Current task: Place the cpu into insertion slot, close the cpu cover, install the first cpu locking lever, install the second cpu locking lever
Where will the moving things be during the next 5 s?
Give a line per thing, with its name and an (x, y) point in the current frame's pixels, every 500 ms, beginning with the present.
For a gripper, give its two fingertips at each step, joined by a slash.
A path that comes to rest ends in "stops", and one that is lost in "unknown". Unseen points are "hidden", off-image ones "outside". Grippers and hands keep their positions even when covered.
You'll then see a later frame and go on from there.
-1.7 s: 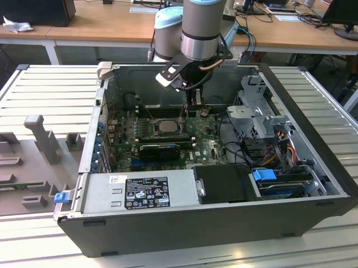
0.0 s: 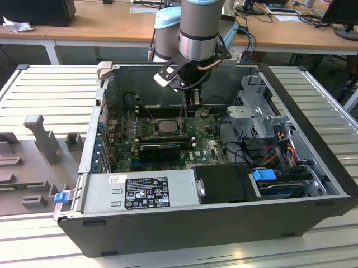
metal CPU cover: (182, 118) (181, 118) (181, 118) (181, 118) (178, 118) (176, 119) (169, 126) stops

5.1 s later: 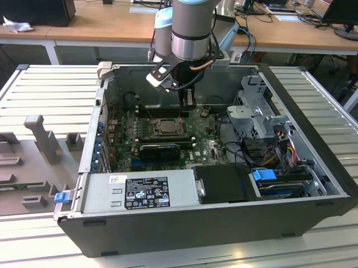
gripper: (184, 117)/(184, 117) (183, 117)/(183, 117) (181, 117)/(181, 117) (179, 117)/(179, 117) (176, 117)/(176, 117) (174, 117)/(174, 117) (172, 118)/(172, 117) (170, 118)/(170, 117) (168, 117)/(168, 117) (168, 116)/(168, 116) (169, 113)/(169, 113)

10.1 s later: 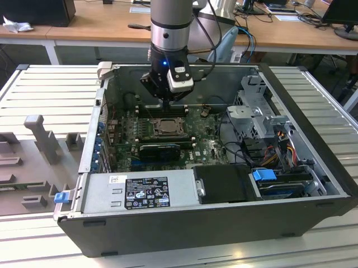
gripper: (166, 111)/(166, 111) (166, 111)/(166, 111) (166, 111)/(165, 111) (165, 111)/(165, 111) (165, 112)/(165, 112) (163, 112)/(163, 112) (163, 113)/(163, 113) (163, 113)/(163, 113) (156, 113)/(156, 113) (143, 113)/(143, 113) (141, 112)/(140, 112)

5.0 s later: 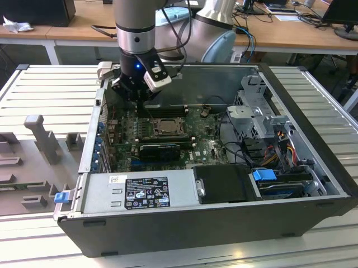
metal CPU locking lever: (147, 111) (147, 111) (147, 111) (147, 111) (147, 111) (148, 110) (151, 109) (154, 109) (156, 110) (159, 111) (161, 112)
gripper: (141, 112)/(140, 112) (140, 112)/(140, 112) (139, 112)/(139, 112) (138, 111)/(138, 111) (138, 108)/(138, 108) (139, 107)/(139, 107) (145, 106)/(145, 106) (153, 106)/(153, 106) (161, 106)/(161, 106) (163, 106)/(162, 106) (166, 109)/(166, 109)

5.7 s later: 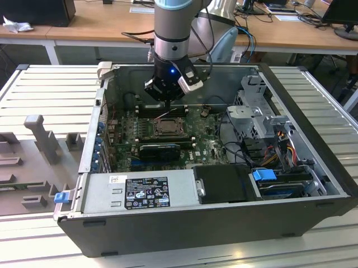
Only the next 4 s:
gripper: (167, 110)/(167, 110) (169, 112)/(169, 112) (171, 113)/(171, 113) (172, 114)/(172, 114) (172, 115)/(172, 115) stops

